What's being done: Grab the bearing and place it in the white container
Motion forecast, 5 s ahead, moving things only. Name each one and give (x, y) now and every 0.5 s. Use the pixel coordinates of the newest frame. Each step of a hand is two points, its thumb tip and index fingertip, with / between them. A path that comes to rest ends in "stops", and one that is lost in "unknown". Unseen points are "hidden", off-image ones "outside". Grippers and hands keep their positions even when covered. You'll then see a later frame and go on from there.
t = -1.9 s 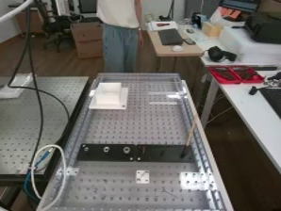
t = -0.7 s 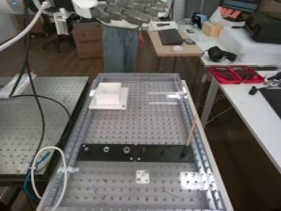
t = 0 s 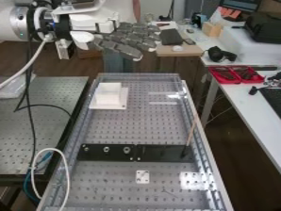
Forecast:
white and grey robot hand: (137, 32)/(160, 29) (125, 75)/(151, 82) (129, 109)/(147, 119) (133, 130)/(147, 142) (133, 132)/(152, 148) (135, 131)/(157, 145) (135, 130)/(157, 143) (135, 136)/(158, 148) (135, 140)/(158, 153) (136, 142)/(159, 156) (137, 145)/(160, 157)
human hand, black glove on the left: outside (121, 4)/(128, 6) (122, 12)/(129, 13) (123, 18)/(131, 20) (124, 20)/(132, 22) (126, 19)/(134, 22) (126, 22)/(133, 25) (126, 25)/(134, 28) (127, 28)/(135, 31) (127, 30)/(135, 33) (128, 31)/(136, 34)
human hand, bare on the right: outside (137, 44)/(138, 48) (135, 43)/(136, 48) (133, 43)/(135, 47) (132, 42)/(134, 46) (130, 39)/(131, 43) (127, 40)/(130, 43) stops

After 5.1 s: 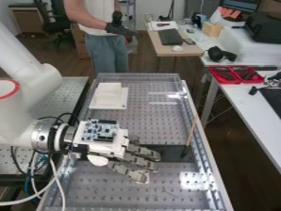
white and grey robot hand: (137, 146)/(160, 157) (135, 143)/(158, 158) (136, 143)/(159, 158) (137, 144)/(159, 158) (138, 145)/(160, 157) (138, 144)/(161, 157) (138, 144)/(161, 157) (139, 143)/(162, 157) (139, 144)/(162, 157) (139, 144)/(161, 157) (140, 140)/(162, 154)

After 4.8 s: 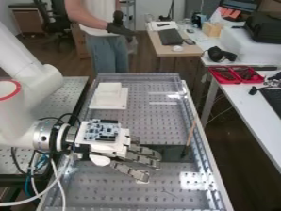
white and grey robot hand: (139, 144)/(161, 157) (140, 134)/(163, 148) (139, 112)/(161, 119) (130, 78)/(150, 85) (124, 66)/(142, 71) (122, 68)/(139, 73) (121, 72)/(136, 78) (120, 75)/(134, 83) (119, 80)/(132, 87) (121, 57)/(137, 63) (123, 35)/(142, 39)
human hand, black glove on the left: (127, 31)/(135, 34) (129, 25)/(137, 27) (124, 10)/(133, 13) (120, 2)/(128, 4) (117, 2)/(124, 4) (115, 5)/(123, 7) (115, 9)/(122, 11) (114, 12)/(121, 15) (113, 14)/(119, 17) outside outside
human hand, bare on the right: (127, 39)/(130, 43) (127, 39)/(130, 43) (128, 44)/(130, 49) (130, 45)/(131, 50) (130, 44)/(131, 49) (129, 44)/(130, 49) (128, 43)/(129, 48) (127, 42)/(128, 47) (128, 42)/(130, 46) (143, 40)/(148, 42) (158, 39)/(167, 38)

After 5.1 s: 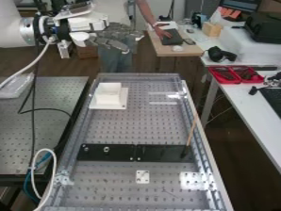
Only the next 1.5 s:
white and grey robot hand: (123, 31)/(143, 34) (138, 24)/(161, 29) (145, 25)/(169, 32) (137, 20)/(163, 24)

